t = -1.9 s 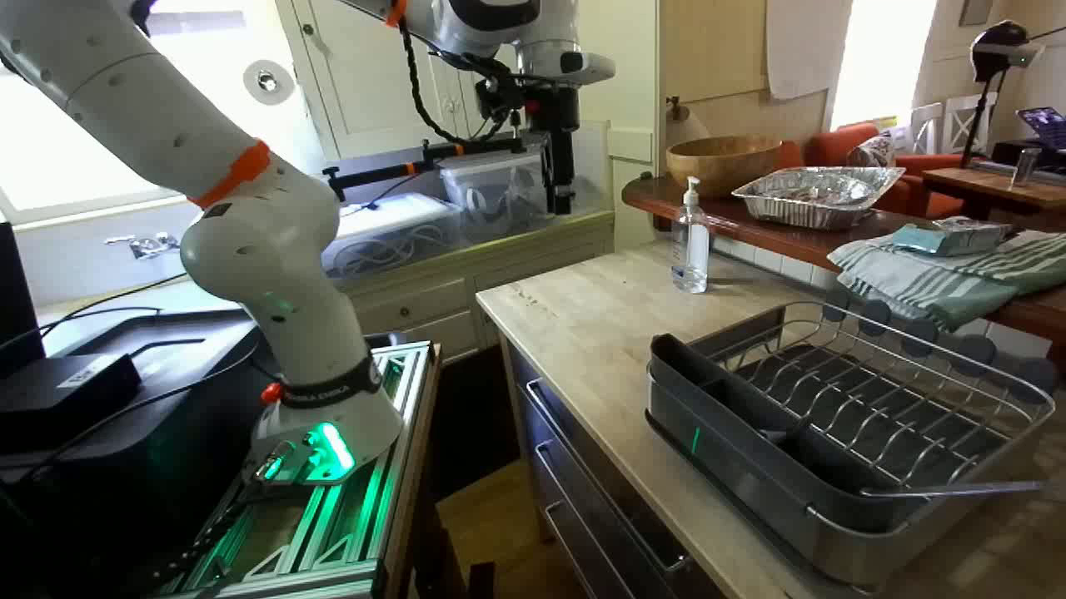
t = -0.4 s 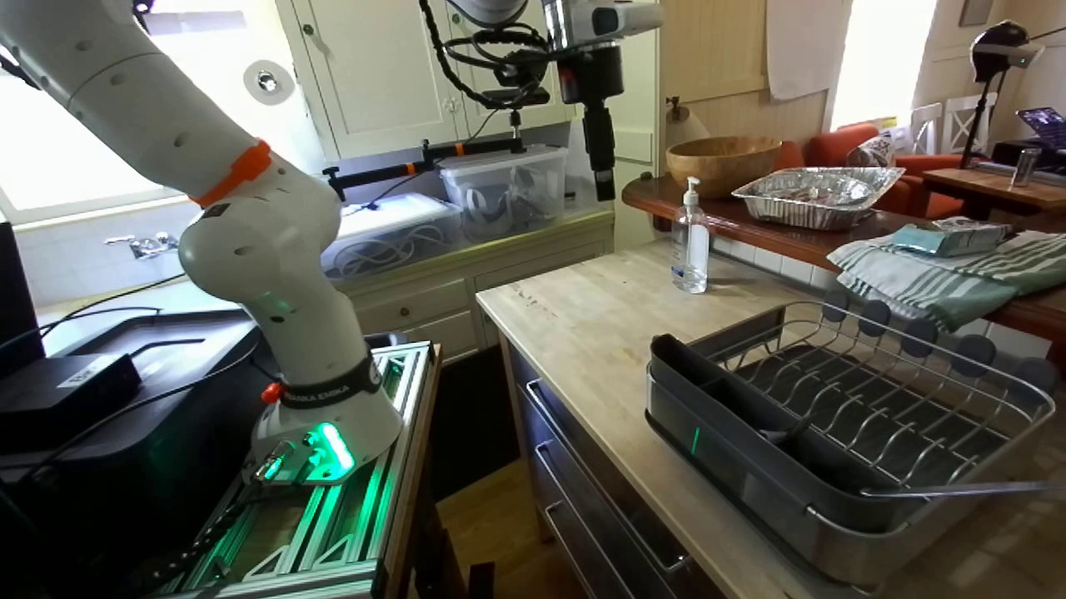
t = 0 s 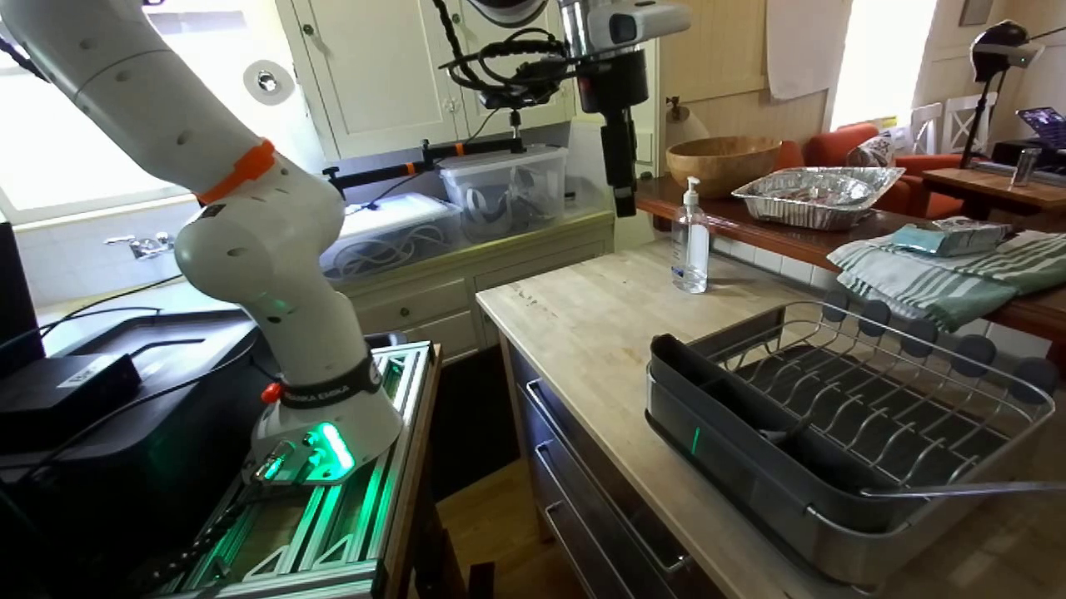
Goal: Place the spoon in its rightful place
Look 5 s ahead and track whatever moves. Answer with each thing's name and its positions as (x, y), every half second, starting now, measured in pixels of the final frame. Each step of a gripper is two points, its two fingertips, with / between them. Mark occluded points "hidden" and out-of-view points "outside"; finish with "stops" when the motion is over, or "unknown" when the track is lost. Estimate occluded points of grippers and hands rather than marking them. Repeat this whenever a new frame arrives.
gripper: (628, 217)/(629, 196) (643, 247)/(655, 215) (668, 267)/(684, 225) (676, 268)/(690, 226) (701, 257)/(711, 215) (767, 275)/(761, 232) (807, 337)/(778, 291) (819, 390)/(776, 339) (822, 431)/(774, 377) (815, 446)/(787, 415) (815, 430)/(808, 422)

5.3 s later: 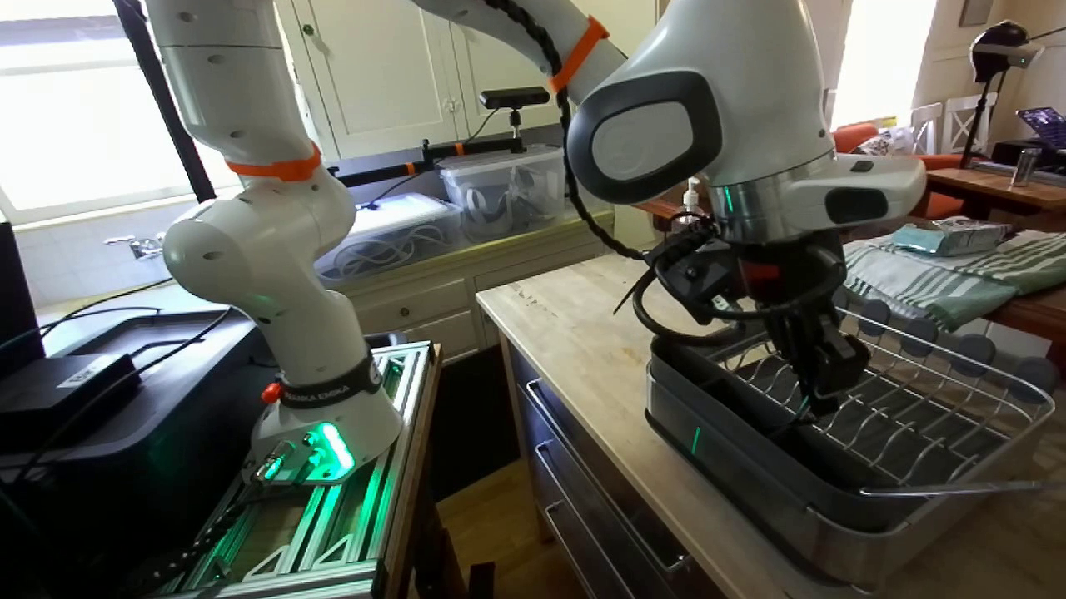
metal spoon: (771, 439) (789, 421) (807, 385) (827, 323) (815, 269) (767, 252) (715, 251) (669, 278) (637, 303) (624, 322) (630, 336)
gripper: (824, 414)/(819, 409) (838, 384)/(835, 382) (854, 338)/(851, 336) (872, 265)/(869, 264) (857, 194)/(854, 193) (789, 184)/(787, 184) (733, 199)/(731, 199) (695, 230)/(694, 230) (663, 264)/(661, 264) (652, 290)/(650, 290) (662, 302)/(660, 302)

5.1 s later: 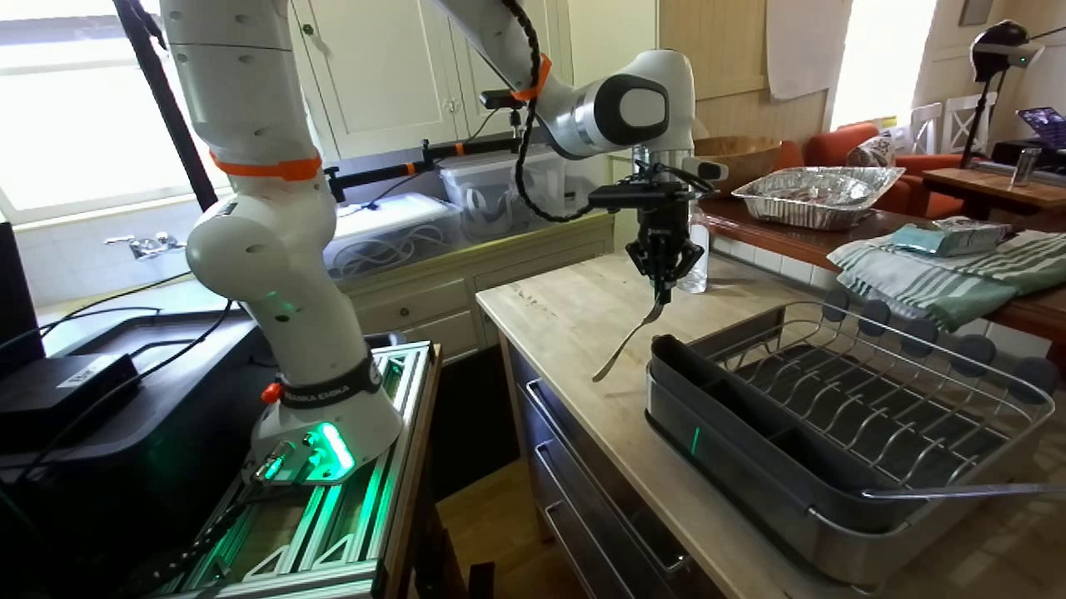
metal spoon: (631, 338) (634, 344) (636, 344) (641, 344) (644, 346) (650, 350) (655, 352) (659, 353) stops
gripper: (664, 303)/(663, 303) (667, 314)/(666, 314) (672, 314)/(670, 313) (679, 318)/(677, 318) (685, 323)/(683, 323) (693, 332)/(692, 332) (704, 343)/(702, 343) (715, 351)/(704, 346) (728, 346)/(702, 335) (740, 315)/(706, 301) (739, 279)/(709, 270)

